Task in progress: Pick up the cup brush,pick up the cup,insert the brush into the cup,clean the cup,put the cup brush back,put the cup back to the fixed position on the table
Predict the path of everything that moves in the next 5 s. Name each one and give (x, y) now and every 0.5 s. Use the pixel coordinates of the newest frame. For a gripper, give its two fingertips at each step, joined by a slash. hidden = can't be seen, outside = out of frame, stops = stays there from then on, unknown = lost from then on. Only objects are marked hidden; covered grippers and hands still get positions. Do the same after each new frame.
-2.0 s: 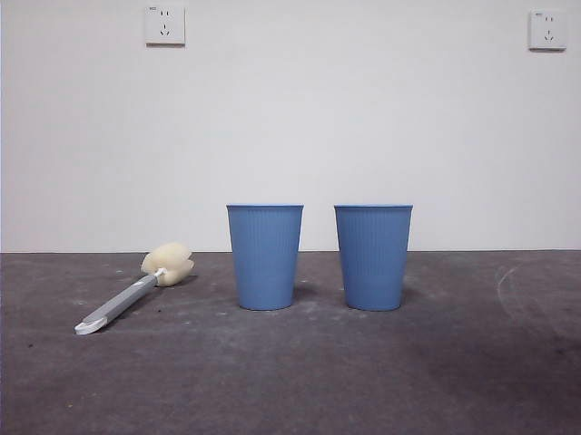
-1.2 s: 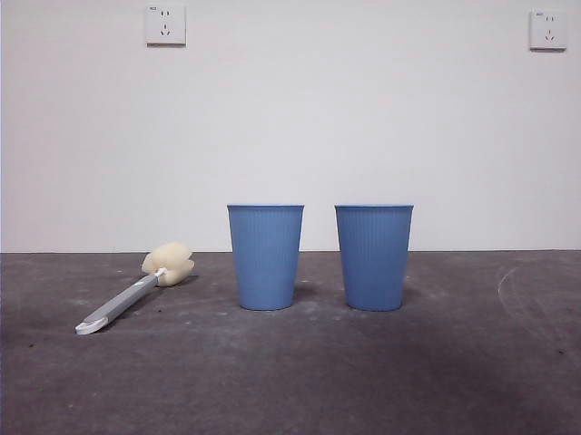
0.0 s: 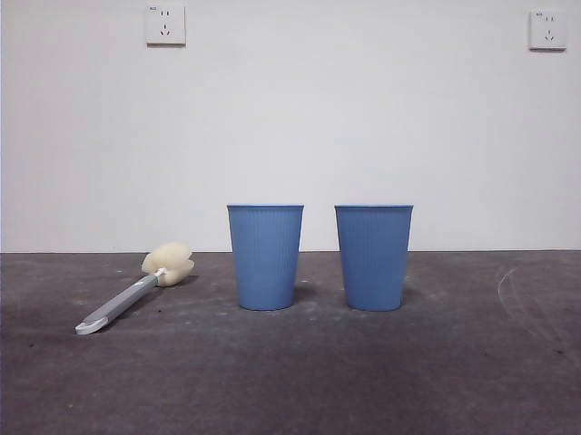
sponge cup brush with gray handle: (139, 285) (139, 285) (139, 285) (139, 285) (139, 285) (139, 285) (138, 286) (138, 286) (131, 283) (141, 110) hidden
left gripper: outside (1, 126)/(69, 119) (55, 280)/(136, 285) (56, 315)/(142, 318) (59, 315)/(147, 316) (47, 321)/(124, 327) (69, 319)/(109, 326) (78, 323)/(114, 327) (62, 315)/(87, 322) (62, 140)/(89, 143) outside

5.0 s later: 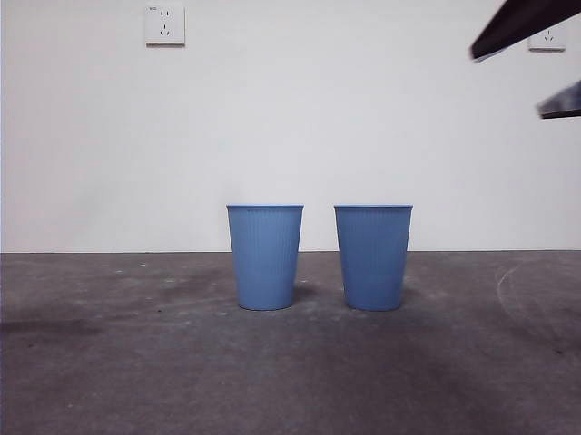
sponge cup brush with gray handle: hidden hidden hidden hidden hidden hidden (150, 8) (175, 65) (245, 157) (249, 208) (280, 242)
blue ribbed plastic cup: (373, 256) (373, 256) (373, 256) (373, 256) (374, 255) (383, 242) (416, 204) (519, 173) (541, 206) (509, 238) (472, 264)
left gripper: outside outside outside outside outside outside outside outside outside (6, 192)/(9, 185) (60, 228)/(87, 216)
right gripper: (473, 55)/(538, 113) (387, 186)/(463, 202) (357, 245)/(428, 250) (343, 267)/(407, 267) (337, 274)/(391, 271) (353, 263)/(396, 260) (394, 234)/(441, 229) (538, 216)/(558, 199) (579, 255)/(576, 225) (578, 292)/(541, 247) (549, 322)/(492, 268)

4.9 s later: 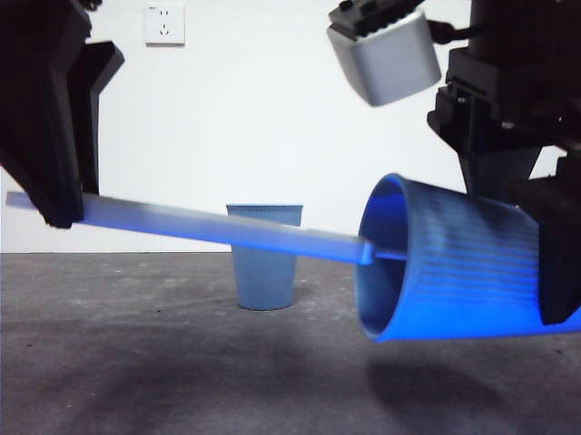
sponge cup brush with gray handle: (281, 240) (271, 251) (220, 228) (182, 203) (236, 219) (262, 252) (224, 229) (173, 192) (134, 104) (108, 8) (106, 73)
blue ribbed plastic cup: (472, 264) (470, 267) (468, 266) (450, 256) (439, 254) (444, 253) (427, 253) (424, 253) (406, 234) (357, 130) (354, 10)
left gripper: (62, 226)/(89, 214) (46, 243)/(74, 231) (2, 194)/(3, 186) outside (0, 179)/(0, 173) (37, 254)/(65, 244) (6, 201)/(11, 193) outside outside outside outside
right gripper: (549, 322)/(492, 267) (549, 326)/(490, 270) (543, 324)/(486, 267) (512, 318)/(468, 263) (500, 317)/(460, 261) (504, 314)/(465, 258) (486, 317)/(454, 258) (479, 316)/(452, 258) (448, 298)/(436, 245) (368, 180)/(402, 148) (307, 43)/(386, 32)

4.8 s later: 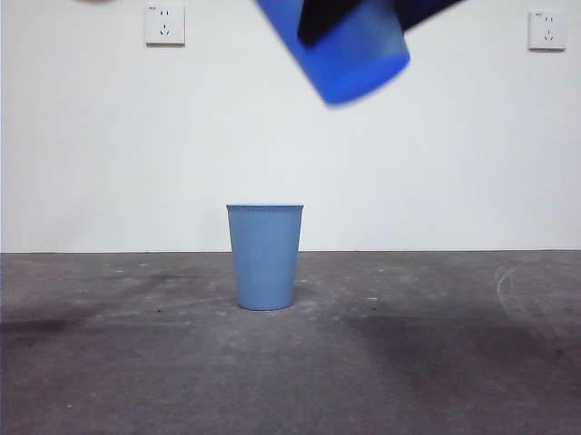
sponge cup brush with gray handle: (93, 0) (127, 197) (120, 254) (113, 289) stops
blue ribbed plastic cup: (325, 16) (402, 0) hidden hidden hidden (426, 62) (406, 152) (396, 223) (390, 233) (378, 254) (373, 255)
left gripper: outside (53, 205)/(78, 210) (47, 281)/(72, 287) (29, 325)/(79, 334) (15, 260)/(102, 260) (9, 130)/(77, 117) (0, 83)/(55, 68) (0, 83)/(54, 68) (0, 87)/(54, 72) (0, 88)/(54, 73) (0, 94)/(55, 79)
right gripper: (307, 43)/(386, 32) outside outside outside outside (389, 99)/(449, 97) (373, 185)/(427, 182) (366, 250)/(412, 245) (362, 256)/(405, 251) (350, 276)/(391, 270) (349, 299)/(403, 290)

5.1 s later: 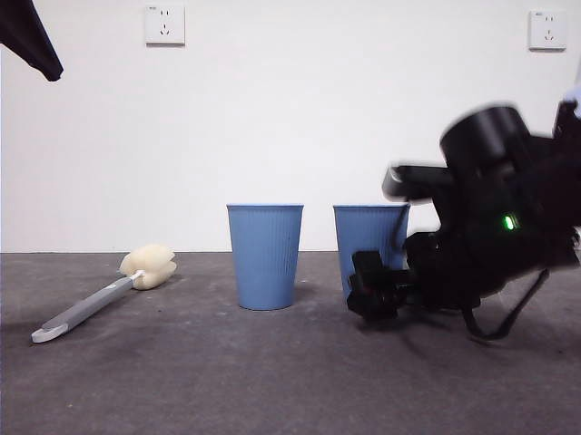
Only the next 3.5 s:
left gripper: (0, 95)/(55, 80) (0, 107)/(59, 91) (0, 113)/(60, 94) (6, 121)/(68, 86) (1, 130)/(58, 92) (0, 89)/(66, 62) outside outside
right gripper: (349, 304)/(405, 295) (354, 309)/(415, 300) (442, 223)/(514, 239) outside outside outside outside outside

